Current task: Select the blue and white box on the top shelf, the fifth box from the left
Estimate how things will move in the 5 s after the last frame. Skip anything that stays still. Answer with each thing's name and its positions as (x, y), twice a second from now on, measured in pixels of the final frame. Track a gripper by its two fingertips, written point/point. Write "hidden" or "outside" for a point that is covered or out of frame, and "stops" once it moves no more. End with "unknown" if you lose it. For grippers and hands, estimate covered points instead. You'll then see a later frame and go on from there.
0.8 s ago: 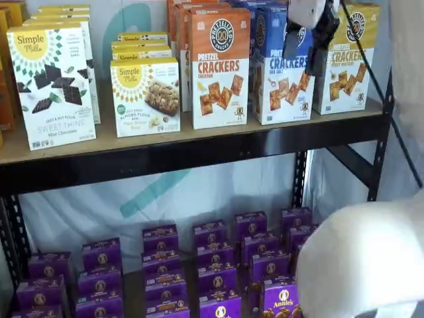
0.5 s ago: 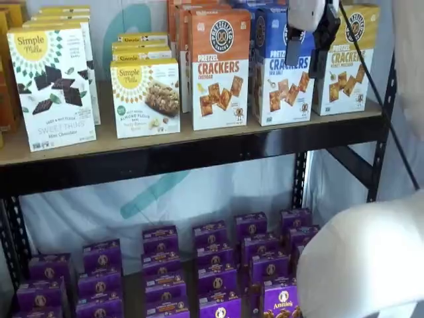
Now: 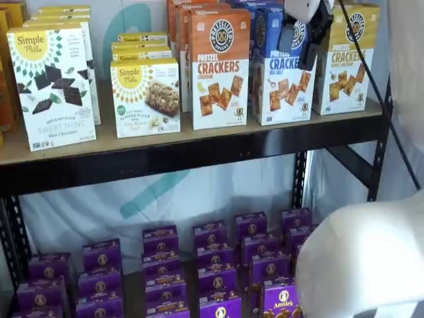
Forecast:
robot gripper: (284, 51)/(305, 69) (277, 26)/(296, 47) (274, 10)/(291, 32) (271, 1)/(287, 22) (271, 0)/(284, 20) (273, 1)/(285, 20) (275, 4)/(286, 23) (276, 10)/(287, 27) (278, 16)/(289, 32) (280, 20)/(291, 34) (281, 23)/(291, 37)

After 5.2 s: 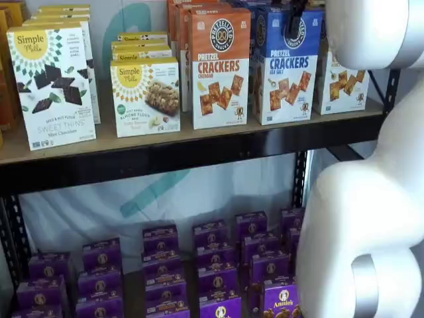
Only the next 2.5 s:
robot gripper: (282, 25)/(291, 38) (282, 26)/(290, 39) (283, 28)/(289, 39) (284, 30)/(289, 39) (287, 31)/(293, 40) (292, 33)/(298, 42)

